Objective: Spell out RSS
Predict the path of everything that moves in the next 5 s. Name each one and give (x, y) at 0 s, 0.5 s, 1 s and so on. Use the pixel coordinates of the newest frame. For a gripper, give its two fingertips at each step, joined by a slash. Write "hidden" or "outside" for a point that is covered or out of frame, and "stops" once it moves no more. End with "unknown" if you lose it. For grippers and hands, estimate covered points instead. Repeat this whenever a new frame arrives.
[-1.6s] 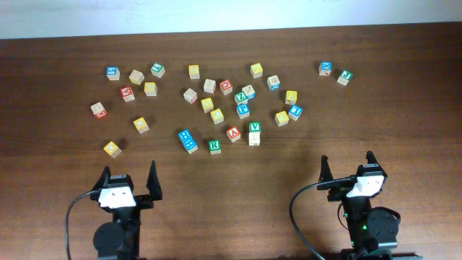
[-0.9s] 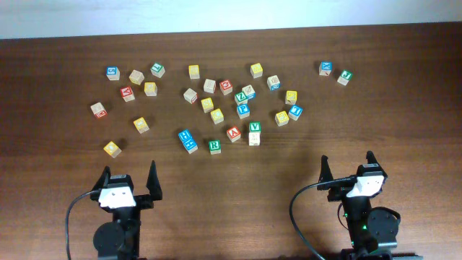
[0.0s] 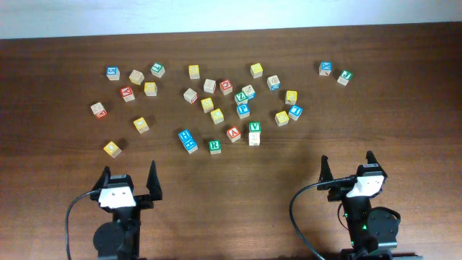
green R block: (214, 147) (214, 147) (214, 147) (214, 147) (214, 147) (214, 147) (214, 147) (210, 156) (205, 169) (201, 182) (201, 183)
robot's left gripper: (109, 168)/(148, 163) (109, 168)/(148, 163) (154, 161)/(192, 189) (141, 119)/(178, 132) (185, 149)/(221, 142) (204, 146)/(227, 142) (210, 149)/(220, 148) (210, 151)/(217, 150) (201, 171)/(208, 170) (196, 186)/(204, 185) (195, 185)/(205, 185)

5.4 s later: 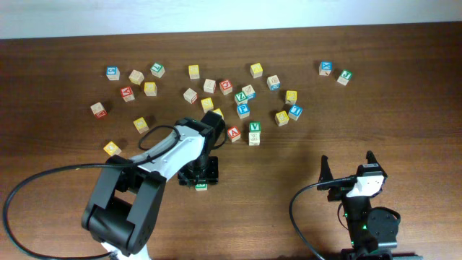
yellow S block: (207, 105) hidden (207, 105) (207, 105) (207, 105) (207, 105) (207, 106) (219, 134) (226, 160) (217, 180) (217, 181)
robot's left gripper: (191, 185)/(209, 185) (180, 120)/(207, 115) (179, 87)/(212, 75) (193, 105)/(215, 99) (197, 111)/(213, 107) (201, 106)/(212, 103) (205, 105)/(212, 103) (216, 132)/(223, 132) (224, 157)/(232, 158) (213, 178)/(219, 178) (211, 181)/(221, 180)

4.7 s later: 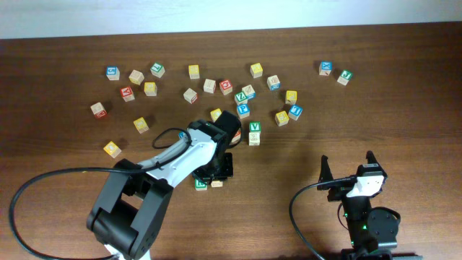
robot's left gripper: (212, 179)/(220, 178) (213, 181)/(220, 180) (213, 174)/(226, 172) (185, 160)/(200, 158) (187, 183)/(202, 182) (190, 184)/(203, 183) (192, 182)/(208, 180) (190, 186)/(205, 186) (196, 182)/(204, 181) (198, 176)/(207, 175) (195, 177)/(204, 175)

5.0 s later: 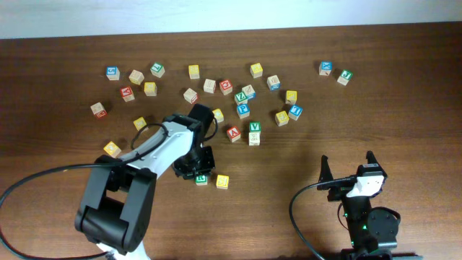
robot's left gripper: (196, 178)/(205, 176) (195, 177)/(203, 175) (195, 176)/(203, 175) (191, 176)/(207, 174) (192, 159)/(213, 158) (209, 179)/(229, 182) (215, 182)/(229, 184) (218, 183)/(228, 184) (215, 178)/(223, 178) (212, 177)/(223, 177) (208, 167)/(223, 166)

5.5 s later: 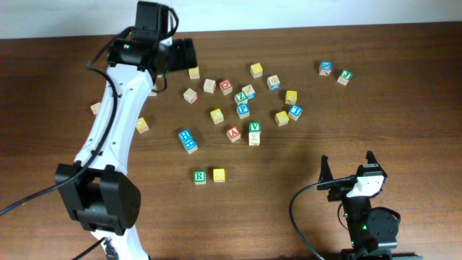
yellow S block: (193, 72) (193, 72) hidden hidden hidden hidden (247, 167) hidden hidden hidden hidden
robot's left gripper: (159, 62)/(190, 56) (183, 65)/(210, 61) (183, 74)/(202, 70) (189, 70)/(196, 69) (188, 74)/(194, 73) (207, 90)/(214, 90) (244, 164)/(250, 164) (231, 163)/(238, 162) (231, 174)/(238, 173) (231, 176)/(242, 176) (231, 171)/(248, 170)

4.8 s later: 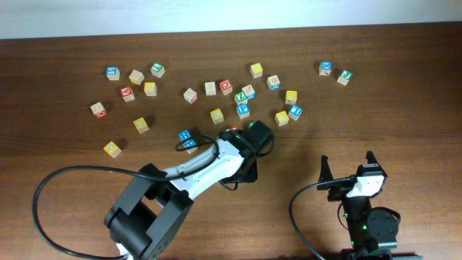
yellow S block: hidden (238, 174) (238, 174) (238, 174) (238, 174) (238, 174) (238, 174) (236, 174) (234, 175) (231, 175) (227, 175)
robot's left gripper: (229, 176)/(244, 176) (219, 133)/(235, 131) (87, 161)/(127, 137) (104, 174)/(141, 151) (136, 165)/(136, 165) (175, 168)/(175, 168) (173, 174)/(173, 174) (180, 176)/(180, 176) (183, 176)/(183, 176) (191, 178)/(191, 178) (199, 177)/(199, 177)
robot's right gripper: (325, 156)/(363, 154) (325, 156)/(363, 154) (325, 156)/(363, 154) (304, 184)/(317, 157) (293, 146)/(316, 147) (262, 165)/(262, 165) (270, 163)/(273, 163) (253, 168)/(254, 168) (246, 175)/(246, 175) (239, 176)/(239, 176) (235, 178)/(236, 178)

